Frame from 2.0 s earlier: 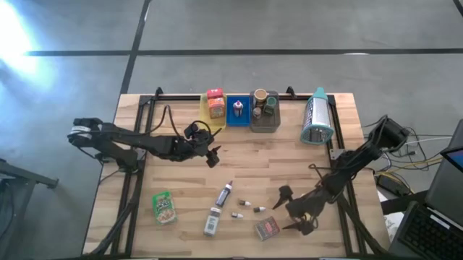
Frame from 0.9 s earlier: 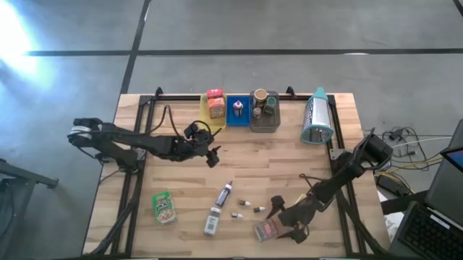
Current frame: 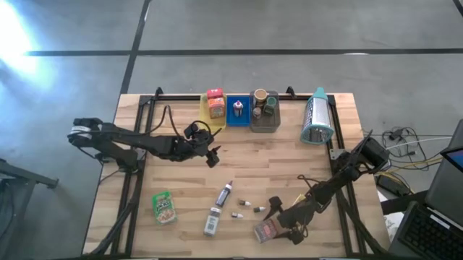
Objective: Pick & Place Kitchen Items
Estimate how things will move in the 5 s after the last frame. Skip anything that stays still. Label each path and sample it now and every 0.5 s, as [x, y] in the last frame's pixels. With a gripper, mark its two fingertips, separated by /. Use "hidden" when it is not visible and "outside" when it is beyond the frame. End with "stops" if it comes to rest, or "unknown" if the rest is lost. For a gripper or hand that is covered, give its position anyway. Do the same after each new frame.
red-lidded spice tin: [265, 231] [265, 231] [268, 213] [270, 195] hidden hidden hidden hidden hidden hidden hidden
robot's right gripper: [272, 238]/[263, 221] [272, 237]/[264, 222] [274, 235]/[265, 220] [280, 205]/[272, 191] [276, 177]/[266, 167] [271, 161]/[259, 154] [274, 157]/[262, 151] [275, 160]/[260, 151] [273, 163]/[259, 151] [271, 159]/[264, 141] [276, 156]/[276, 135]

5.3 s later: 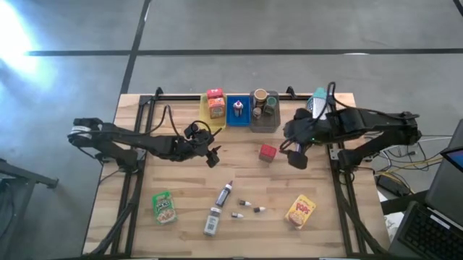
robot's right gripper: [280, 152]/[283, 131] [278, 151]/[285, 133] [272, 159]/[278, 142] [269, 162]/[275, 146] [267, 157]/[274, 142] [265, 156]/[272, 141] [262, 158]/[267, 143] [264, 157]/[268, 146] stops

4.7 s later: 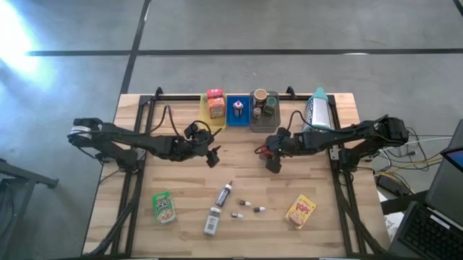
red-lidded spice tin: [267, 153] [269, 146] [271, 128] [274, 113] [274, 110] [268, 112] [267, 114] stops
robot's right gripper: [264, 156]/[268, 146] [265, 151]/[268, 141] [268, 134]/[271, 124] [271, 117]/[273, 107] [271, 113]/[274, 104] [267, 114]/[269, 105] [264, 117]/[266, 108] [264, 120]/[266, 112] [266, 118]/[268, 110] stops

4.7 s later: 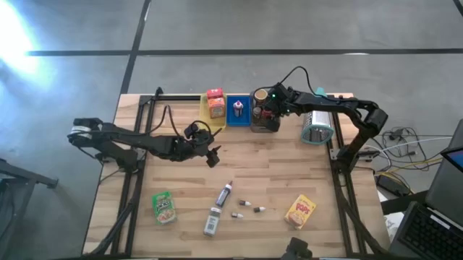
robot's right gripper: [266, 119]/[270, 108] [265, 120]/[270, 107] [266, 117]/[271, 105] [267, 113]/[272, 102] [268, 109]/[273, 100] [265, 121]/[267, 112] [266, 145]/[267, 137] [271, 173]/[270, 166] [276, 202]/[275, 197] [270, 211]/[269, 207] [269, 213]/[268, 204]

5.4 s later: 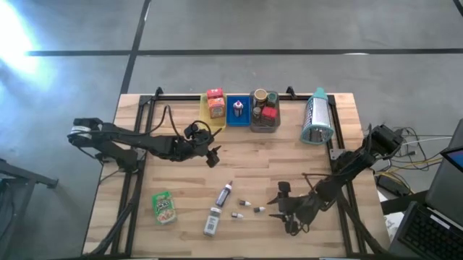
small dark bottle with white cap: [259, 209] [259, 209] [259, 209] [259, 209] [259, 211] [259, 210] [262, 205] [266, 192] hidden hidden hidden
robot's right gripper: [269, 214]/[267, 204] [266, 213]/[265, 204] [265, 214]/[264, 205] [262, 214]/[261, 206] [262, 213]/[262, 208] [262, 211]/[262, 209] [265, 207]/[265, 205] [272, 187]/[271, 185] [270, 165]/[269, 164] [274, 154]/[273, 153] [275, 150]/[274, 150]

